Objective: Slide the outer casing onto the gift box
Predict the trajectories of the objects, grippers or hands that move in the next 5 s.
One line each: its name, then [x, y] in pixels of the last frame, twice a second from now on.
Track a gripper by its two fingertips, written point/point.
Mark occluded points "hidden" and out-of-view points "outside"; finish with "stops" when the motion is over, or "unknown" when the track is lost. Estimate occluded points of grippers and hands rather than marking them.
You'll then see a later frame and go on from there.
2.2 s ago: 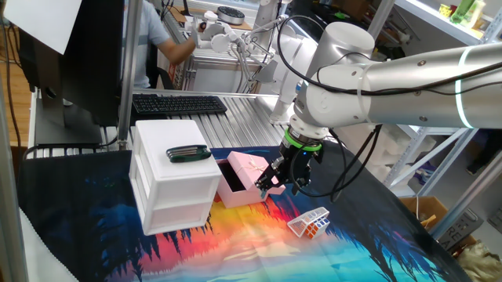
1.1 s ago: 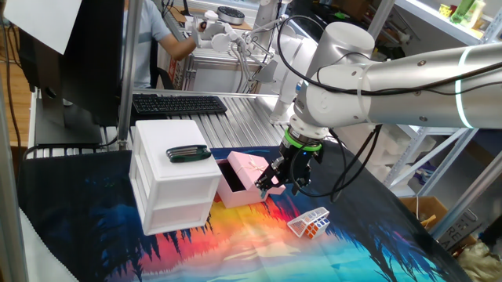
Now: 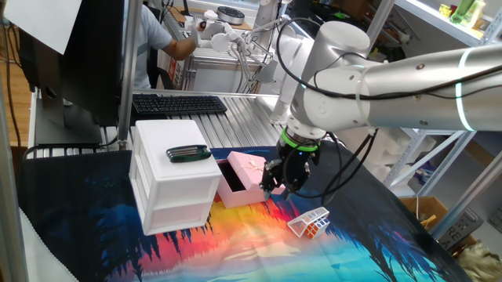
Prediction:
black robot gripper: [267, 197]/[285, 198] [273, 199]/[279, 200] [275, 197]/[278, 198] [276, 193]/[279, 193] [276, 185]/[279, 186] [275, 178]/[278, 179] [277, 171]/[281, 171] [279, 168]/[283, 169] stops

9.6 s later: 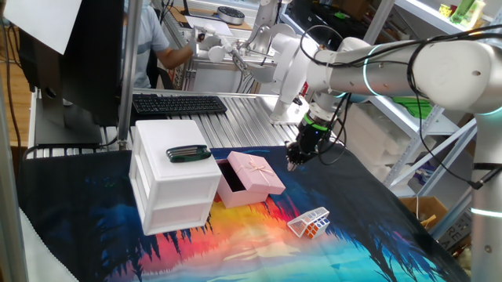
black robot gripper: [288, 170]/[291, 171] [287, 173]/[290, 174] [287, 173]/[290, 174] [286, 174]/[290, 175] [286, 173]/[289, 174] [286, 173]/[289, 174] [286, 173]/[289, 174] [285, 174]/[288, 175] [283, 176]/[286, 177] stops

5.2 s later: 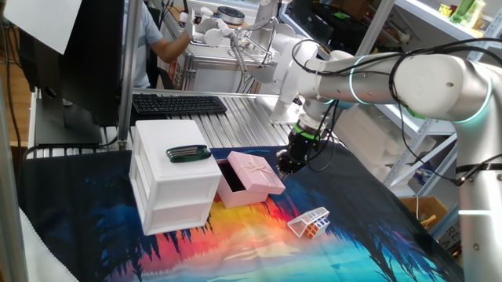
pink gift box lid with bow: [256, 172] [256, 172] [256, 172] [254, 172] [251, 172] [248, 172] [245, 172] stops
black robot gripper: [280, 179]/[283, 180] [279, 180]/[282, 181] [279, 180]/[282, 181] [277, 181]/[280, 181] [276, 181]/[279, 182] [274, 181]/[277, 182] [272, 181]/[275, 182] [270, 183]/[273, 183] [269, 182]/[272, 183] [270, 181]/[273, 182] [272, 179]/[275, 180]

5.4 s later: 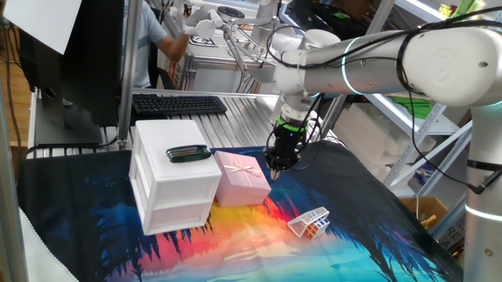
black robot gripper: [273, 178]/[276, 179] [273, 179]/[276, 179] [273, 180]/[276, 181] [273, 181]/[276, 182] [266, 178]/[269, 179] [258, 176]/[261, 177] [251, 175]/[254, 176] [244, 175]/[247, 175] [239, 176]/[242, 177] [234, 178]/[237, 179] [229, 180]/[232, 181]

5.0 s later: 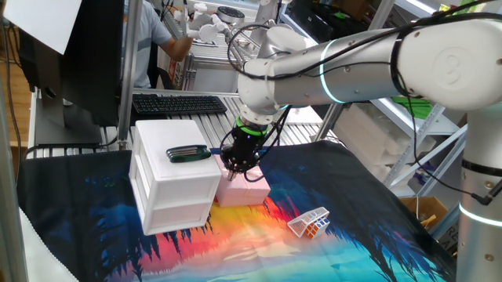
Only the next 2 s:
black robot gripper: [229, 180]/[232, 181] [229, 178]/[233, 179] [232, 175]/[235, 176] [238, 171]/[241, 172] [243, 168]/[246, 168]

